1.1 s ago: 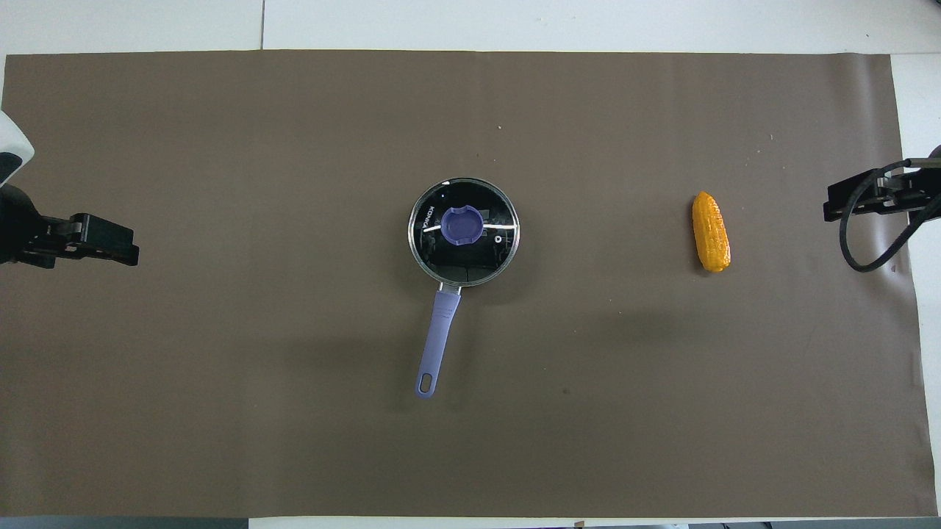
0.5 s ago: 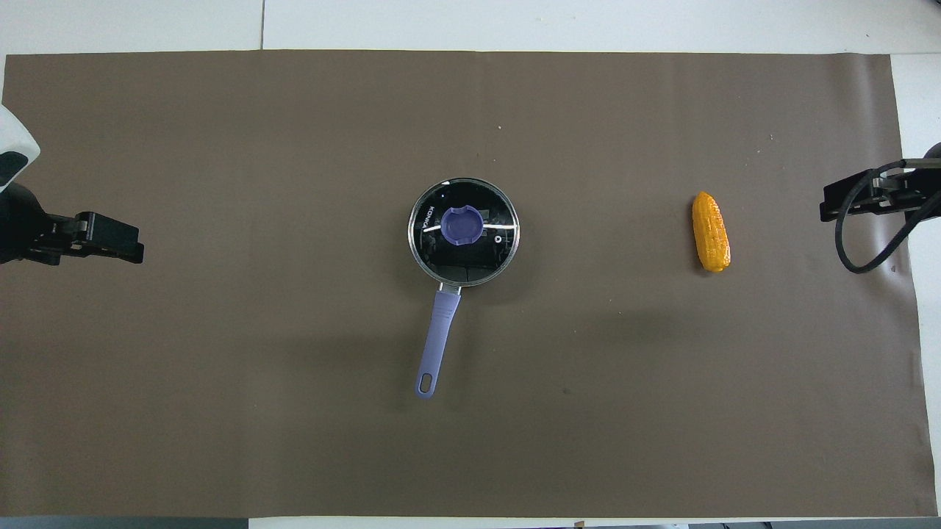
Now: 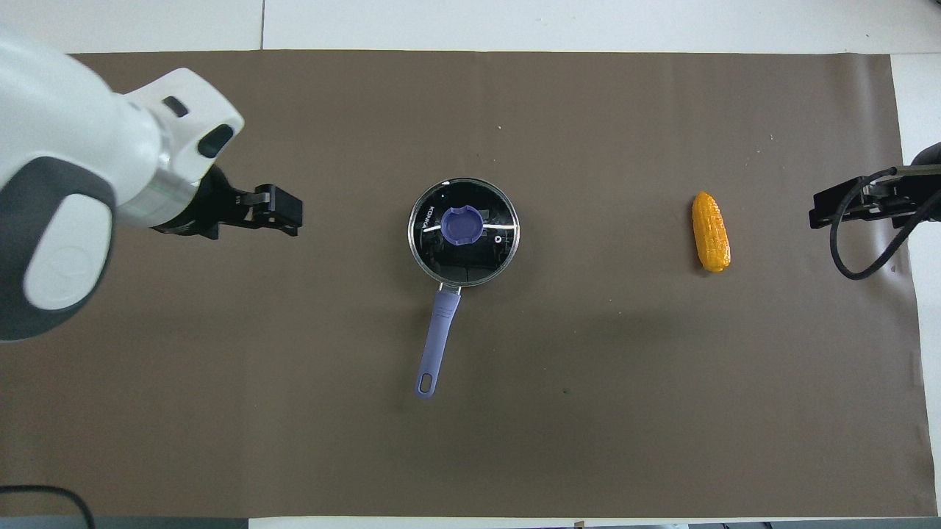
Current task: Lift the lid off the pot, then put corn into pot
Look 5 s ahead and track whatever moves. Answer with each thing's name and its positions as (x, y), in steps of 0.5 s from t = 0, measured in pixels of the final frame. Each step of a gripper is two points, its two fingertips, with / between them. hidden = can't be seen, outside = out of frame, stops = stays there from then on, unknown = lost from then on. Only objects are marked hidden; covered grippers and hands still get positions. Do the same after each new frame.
glass lid with purple knob: (463, 231) (463, 231) (463, 231) (463, 231) (463, 231) (462, 231) (411, 216) (265, 195) (168, 221) (156, 250) (158, 255)
yellow corn cob: (712, 232) (712, 232) (712, 232) (709, 232) (702, 224) (671, 200) (601, 195) (503, 212) (448, 223) hidden hidden
robot's left gripper: (284, 227)/(210, 231) (481, 204)/(421, 206) (484, 211)/(425, 209) (486, 220)/(428, 217) (482, 221)/(439, 219) (481, 222)/(441, 220) (449, 207)/(405, 209) (257, 168)/(212, 175) (156, 212)/(117, 218) (158, 241)/(122, 244) (158, 243)/(122, 244)
robot's right gripper: (896, 219)/(817, 220) (782, 224)/(722, 228) (742, 238)/(691, 242) (726, 242)/(695, 245) (721, 240)/(698, 242) (685, 208)/(660, 212) (616, 213)/(591, 214) (501, 227)/(475, 227) (473, 237)/(450, 237) (484, 251)/(461, 251) (519, 231)/(465, 233)

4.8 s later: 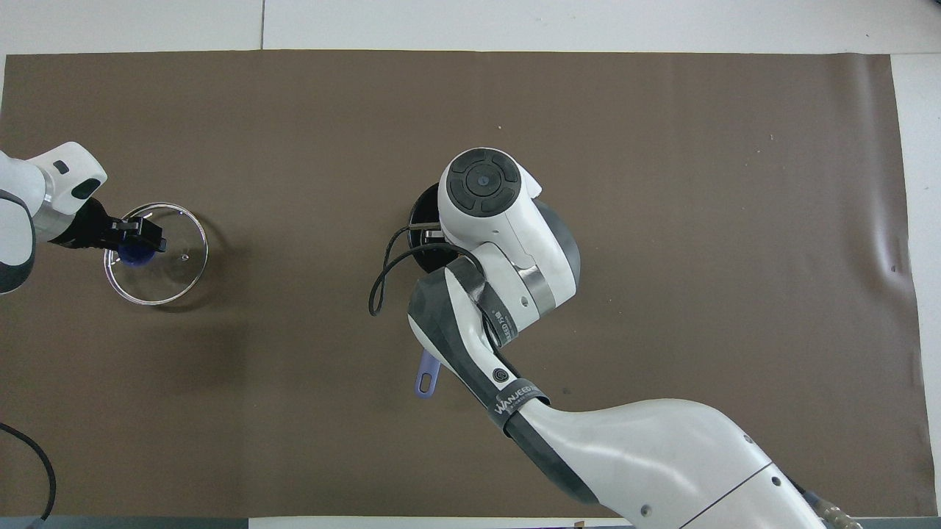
robot's left gripper: (159, 244)/(122, 245) (166, 248)/(130, 249) (168, 246)/(132, 243) (173, 246)/(125, 240) (166, 210)/(105, 210) (127, 254)/(50, 252) (127, 273)/(49, 275) (119, 260)/(40, 262) stops
robot's right gripper: (494, 245)/(457, 245) (569, 192)/(508, 192) (812, 180)/(728, 179) (884, 217)/(808, 224) (887, 236)/(810, 244) (890, 233)/(813, 241) (883, 232)/(807, 240) (901, 234)/(822, 242) stops

